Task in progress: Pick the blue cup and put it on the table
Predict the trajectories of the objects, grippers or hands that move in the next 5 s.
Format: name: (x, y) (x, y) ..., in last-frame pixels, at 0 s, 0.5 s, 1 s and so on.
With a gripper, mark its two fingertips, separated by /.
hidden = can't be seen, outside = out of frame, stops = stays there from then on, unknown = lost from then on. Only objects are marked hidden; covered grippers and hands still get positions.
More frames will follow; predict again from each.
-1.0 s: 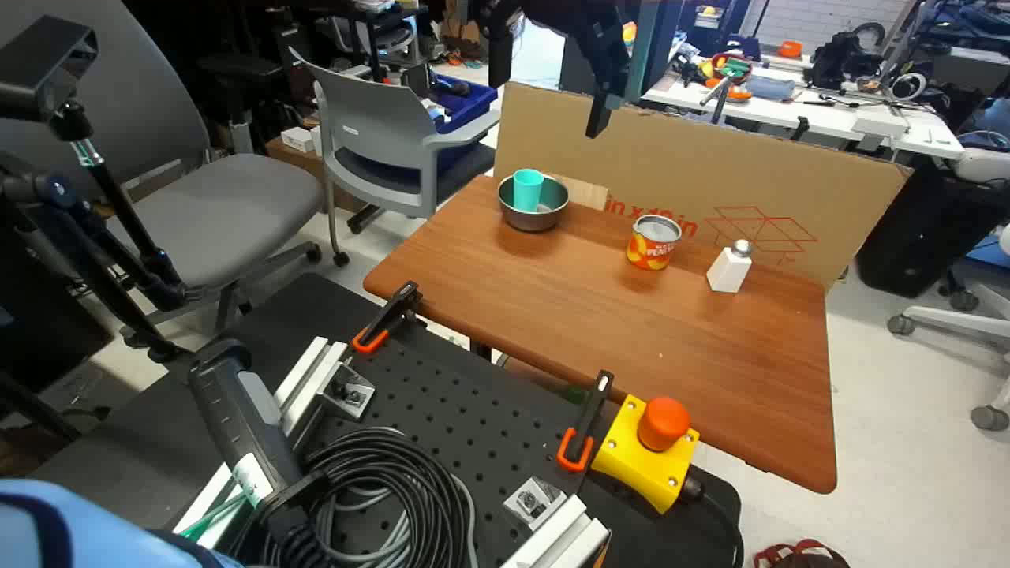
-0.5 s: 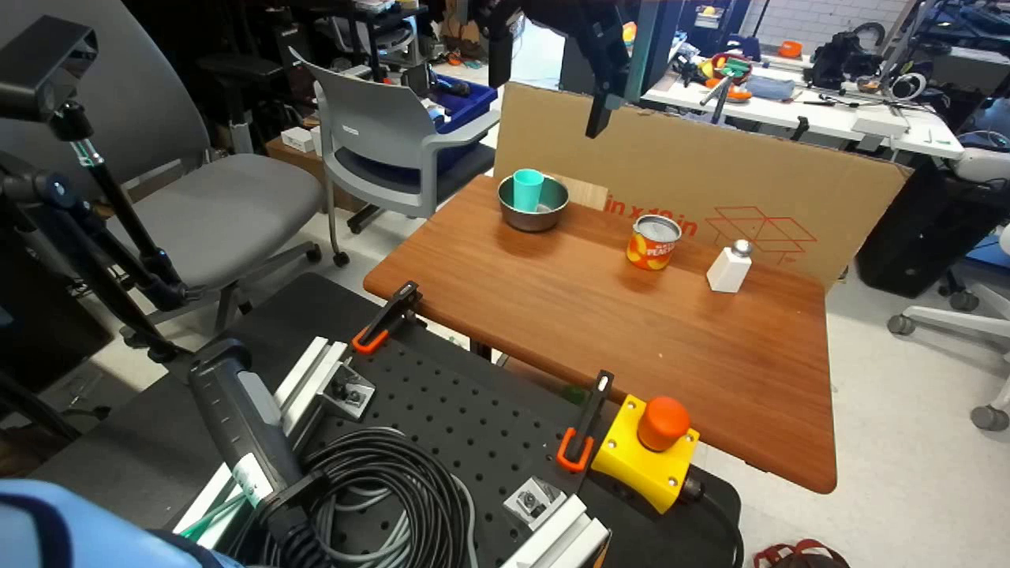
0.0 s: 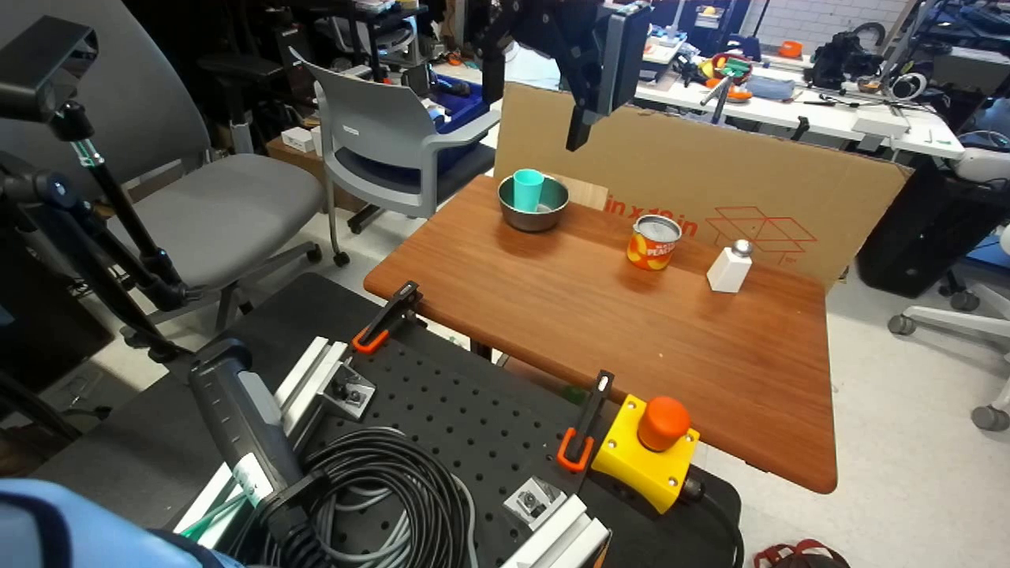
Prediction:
teal plastic cup: (527, 191) (527, 191) (527, 191) (527, 191) (527, 191) (527, 191) (528, 191) (533, 189) (531, 178) (526, 172) (530, 215)
gripper: (571, 144)/(495, 102) (586, 155)/(528, 122) (601, 169)/(554, 141) (583, 174)/(543, 148) (574, 182)/(537, 158) (564, 194)/(528, 172) (560, 201)/(530, 184) (549, 203)/(539, 198) (539, 181)/(538, 180) (534, 163)/(533, 163) (543, 219)/(541, 218)

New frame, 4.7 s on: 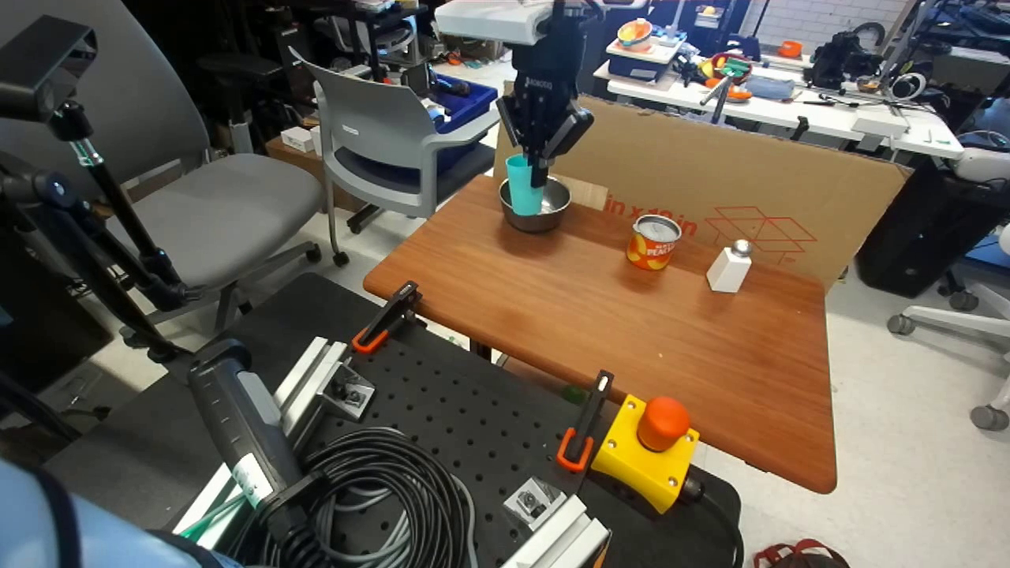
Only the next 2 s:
teal plastic cup: (526, 185) (534, 242) (535, 282) stops
gripper: (537, 185)/(535, 184) (547, 246)/(545, 245) (544, 292)/(542, 291) (554, 306)/(537, 294) (569, 280)/(516, 253)

